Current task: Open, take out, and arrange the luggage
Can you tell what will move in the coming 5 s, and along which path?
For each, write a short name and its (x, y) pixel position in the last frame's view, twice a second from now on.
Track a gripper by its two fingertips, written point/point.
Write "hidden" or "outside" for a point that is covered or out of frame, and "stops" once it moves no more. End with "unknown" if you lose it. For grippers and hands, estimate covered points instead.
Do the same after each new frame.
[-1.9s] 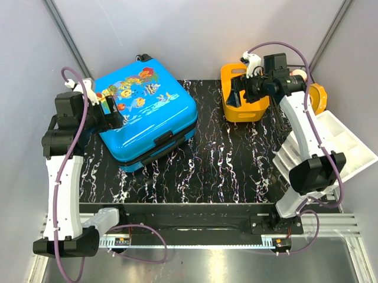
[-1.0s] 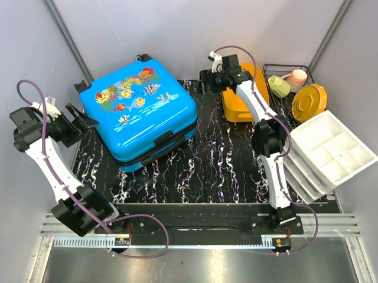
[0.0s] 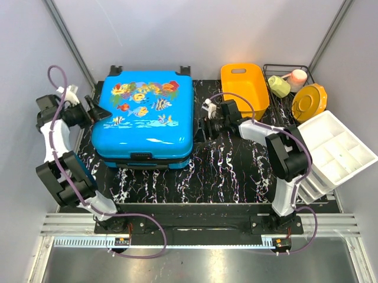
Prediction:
blue fish-print suitcase: (144, 119) (151, 118) (133, 114) (132, 114) (132, 114) (133, 114) (136, 113) stops
robot's left gripper: (100, 120)/(112, 114) (104, 106)/(116, 100) (79, 150)/(92, 135) (89, 174)/(95, 161) (95, 163)/(100, 153) (104, 151)/(105, 150) (102, 150)/(103, 149) stops
robot's right gripper: (191, 142)/(198, 139) (189, 150)/(197, 146) (155, 151)/(163, 144) (176, 131)/(186, 124) (194, 126)/(206, 119) (199, 128)/(211, 120) (195, 126)/(202, 116) (191, 126)/(196, 117) (191, 126)/(195, 117) (189, 127)/(195, 117) (186, 130)/(189, 127)

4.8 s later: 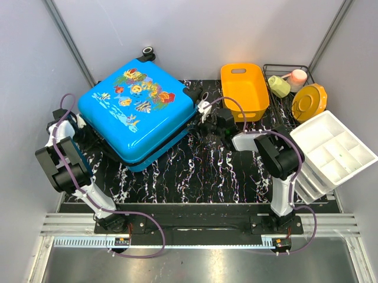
robot's right gripper: (187, 130)/(193, 123) (190, 127)/(190, 127) (196, 126)/(197, 125) (198, 126)/(203, 118) (192, 131)/(196, 123) (191, 128)/(196, 122) (191, 126)/(196, 121) (191, 125)/(194, 121) (189, 131)/(194, 124) (189, 128)/(192, 124) (190, 126)/(190, 126)

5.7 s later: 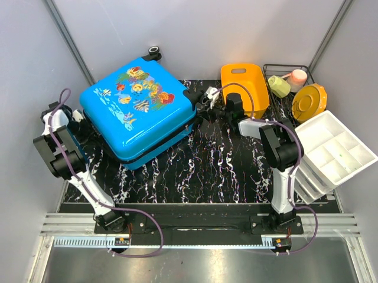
blue fish-print suitcase: (139, 111) (141, 110) (143, 109) (148, 110) (140, 115) (137, 117) (137, 117) (137, 117) (140, 120) stops
robot's left gripper: (100, 143)/(101, 142) (99, 139)/(100, 138) (100, 133)/(102, 132) (90, 128)/(103, 122) (98, 100)/(114, 104) (167, 120)/(175, 132) (165, 124)/(170, 134) (144, 105)/(157, 117) (157, 74)/(172, 83) (173, 84)/(186, 94) (173, 87)/(184, 99)
robot's right gripper: (199, 113)/(199, 113) (194, 109)/(194, 109) (190, 109)/(190, 109) (196, 122)/(196, 122) (184, 136)/(184, 136) (179, 141)/(179, 141) (188, 119)/(188, 119) (191, 113)/(191, 113) (192, 125)/(192, 125) (194, 122)/(194, 122) (198, 104)/(198, 104)

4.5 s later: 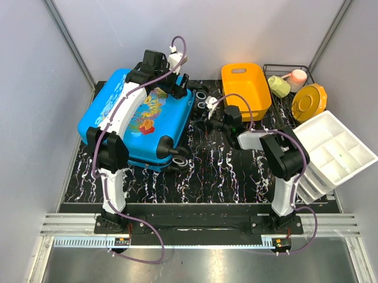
blue fish-print suitcase: (140, 120) (140, 120) (141, 119) (141, 119) (145, 120) (144, 121) (144, 119) (144, 106) (143, 104) (141, 103) (139, 103)
robot's left gripper: (173, 84)/(186, 94) (173, 87)/(184, 99) (157, 88)/(170, 96) (95, 84)/(110, 81) (112, 82)/(123, 81) (96, 103)/(114, 103) (105, 147)/(114, 136) (94, 106)/(101, 97) (101, 127)/(118, 120) (125, 152)/(140, 141) (136, 149)/(146, 139)
robot's right gripper: (193, 122)/(193, 122) (198, 104)/(198, 104) (197, 96)/(197, 96) (197, 98)/(197, 98) (201, 104)/(201, 104) (203, 107)/(203, 107) (203, 110)/(203, 110) (197, 116)/(197, 116) stops

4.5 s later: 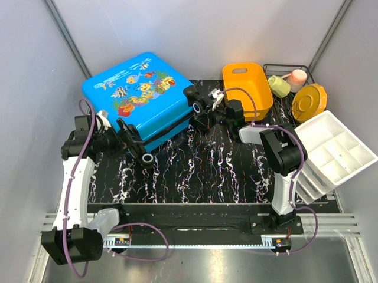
robot's left gripper: (127, 152)/(141, 141) (136, 149)/(145, 140) (126, 151)/(133, 144) (112, 152)/(121, 147) (107, 150)/(118, 147) (105, 149)/(117, 147) (104, 146)/(118, 145) (94, 124)/(114, 122) (84, 113)/(104, 109) (84, 111)/(101, 103) (85, 121)/(101, 113)
robot's right gripper: (195, 118)/(195, 118) (195, 118)/(195, 118) (196, 119)/(196, 119) (196, 109)/(196, 109) (191, 103)/(191, 103) (184, 93)/(184, 93) (189, 109)/(195, 105) (193, 119)/(203, 112) (207, 114)/(219, 106) (197, 123)/(204, 119) (190, 132)/(195, 130)

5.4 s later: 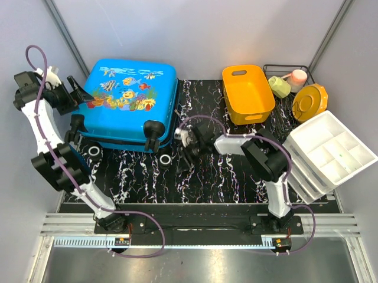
blue fish-print suitcase: (128, 107) (128, 107) (132, 107) (142, 107) (148, 106) (143, 105) stops
robot's left gripper: (79, 107)/(93, 98) (111, 84)/(124, 84) (76, 86)/(92, 80) (100, 80)/(114, 78) (98, 82)/(114, 81) (109, 138)/(126, 144) (105, 126)/(123, 133) (101, 129)/(121, 133) (98, 129)/(118, 128) (99, 132)/(119, 129) (104, 138)/(123, 139)
robot's right gripper: (178, 170)/(181, 168) (194, 155)/(196, 149) (195, 151)/(198, 144) (195, 148)/(198, 139) (182, 143)/(184, 134) (161, 150)/(163, 139) (184, 130)/(193, 116) (182, 138)/(194, 128) (171, 142)/(184, 129) (170, 137)/(180, 126) (178, 130)/(178, 130)

